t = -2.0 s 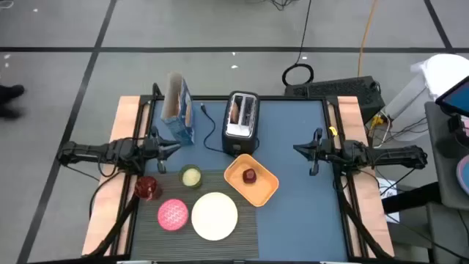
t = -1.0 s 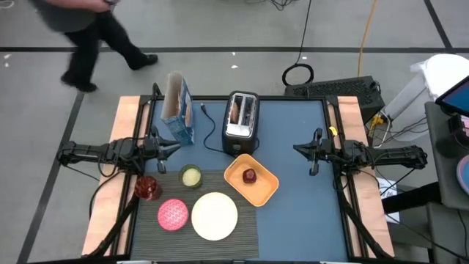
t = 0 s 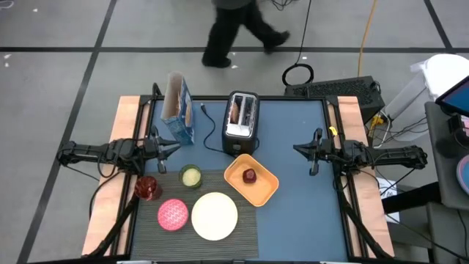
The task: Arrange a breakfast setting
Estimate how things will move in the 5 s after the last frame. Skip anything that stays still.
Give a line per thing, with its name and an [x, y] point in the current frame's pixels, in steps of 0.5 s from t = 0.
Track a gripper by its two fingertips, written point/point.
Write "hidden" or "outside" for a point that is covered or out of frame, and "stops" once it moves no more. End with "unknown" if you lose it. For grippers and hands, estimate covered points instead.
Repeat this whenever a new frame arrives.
robot's left gripper: [180, 143]/[181, 147] [180, 143]/[181, 147] [179, 144]/[179, 148] [178, 142]/[178, 147] [178, 143]/[178, 147] [179, 144]/[180, 149] [179, 143]/[179, 147] [178, 139]/[179, 147] [178, 137]/[178, 147] [177, 130]/[178, 142] [168, 110]/[175, 121]

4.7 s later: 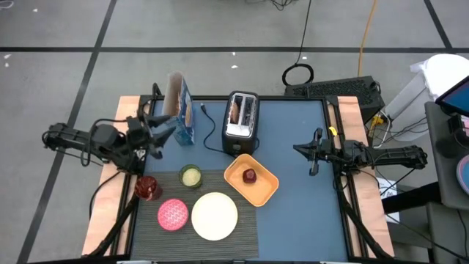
blue cereal box: [179, 110] [179, 110] [179, 110] [178, 111] [175, 112] [171, 113] [174, 111] [187, 124] [198, 145] [206, 157] [212, 166]
robot's left gripper: [172, 116]/[177, 127] [170, 108]/[177, 119] [170, 110]/[177, 120] [172, 118]/[177, 128] [174, 122]/[175, 125] [175, 124]/[175, 124] [176, 115]/[176, 115] [183, 128]/[183, 128] [196, 149]/[196, 149] [195, 164]/[195, 164] [193, 173]/[193, 173]
robot's right gripper: [293, 148]/[293, 148] [293, 148]/[293, 148] [293, 148]/[293, 148] [293, 148]/[293, 148] [293, 148]/[293, 148] [293, 148]/[293, 148] [293, 148]/[293, 148] [293, 148]/[293, 148] [295, 146]/[295, 143] [298, 143]/[298, 134] [294, 151]/[292, 142]

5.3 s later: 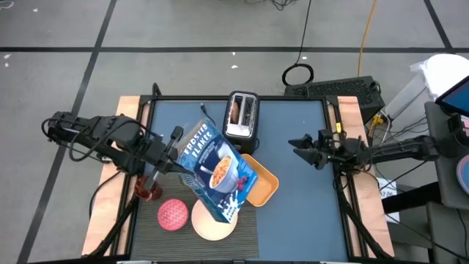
blue cereal box: [215, 171] [218, 165] [220, 154] [221, 147] [221, 147] [221, 147] [222, 147] [225, 147] [226, 147] stops
robot's left gripper: [193, 172]/[193, 172] [194, 169]/[194, 169] [198, 160]/[198, 160] [200, 153]/[200, 153] [200, 153]/[200, 153] [200, 153]/[200, 153] [200, 153]/[200, 153] [206, 154]/[206, 154] [208, 155]/[208, 155] [208, 154]/[208, 154] [212, 156]/[212, 156]
robot's right gripper: [291, 152]/[287, 144] [283, 153]/[278, 149] [272, 160]/[268, 157] [265, 158]/[260, 155] [266, 157]/[261, 154] [266, 155]/[260, 153] [265, 153]/[260, 151] [265, 146]/[261, 148] [264, 151]/[259, 156] [257, 153]/[251, 158] [260, 147]/[251, 152]

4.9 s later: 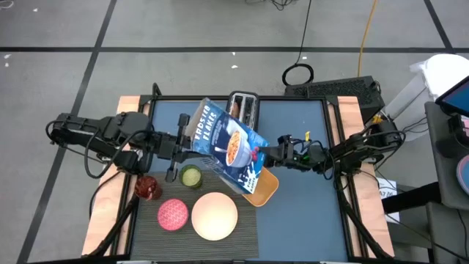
blue cereal box: [228, 147] [234, 146] [234, 146] [232, 147] [230, 148] [229, 150] [226, 154] [224, 170] [217, 184] [209, 186] [201, 185]
robot's left gripper: [210, 155]/[210, 155] [218, 163]/[218, 163] [217, 165]/[217, 165] [218, 162]/[217, 166] [205, 153]/[202, 160] [185, 144]/[182, 152] [178, 136]/[176, 143] [174, 132]/[174, 138] [172, 136]/[172, 142] [164, 139]/[164, 144] [156, 137]/[157, 141]
robot's right gripper: [260, 148]/[251, 154] [260, 147]/[252, 152] [260, 148]/[252, 151] [260, 148]/[253, 150] [259, 149]/[253, 150] [259, 151]/[253, 150] [255, 155]/[253, 148] [253, 165]/[251, 155] [239, 175]/[237, 161] [233, 177]/[232, 161] [228, 176]/[226, 158]

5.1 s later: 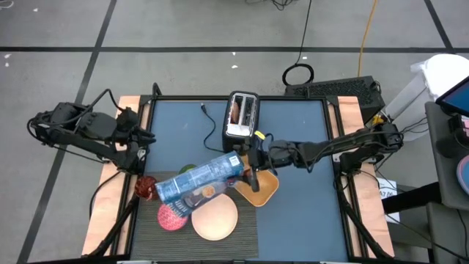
robot's left gripper: [156, 137]/[157, 141] [156, 136]/[157, 140] [156, 135]/[157, 140] [156, 136]/[157, 140] [156, 135]/[157, 140] [156, 135]/[157, 140] [156, 138]/[157, 142] [146, 155]/[147, 159] [147, 167]/[148, 170] [154, 184]/[154, 187] [152, 189]/[152, 192]

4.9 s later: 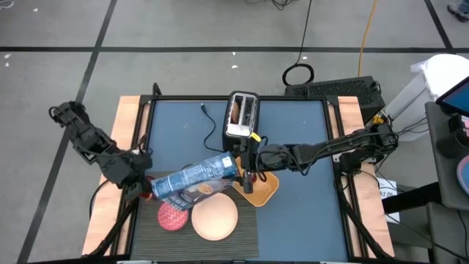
robot's right gripper: [222, 175]/[221, 157] [219, 172]/[219, 153] [217, 180]/[216, 160] stops

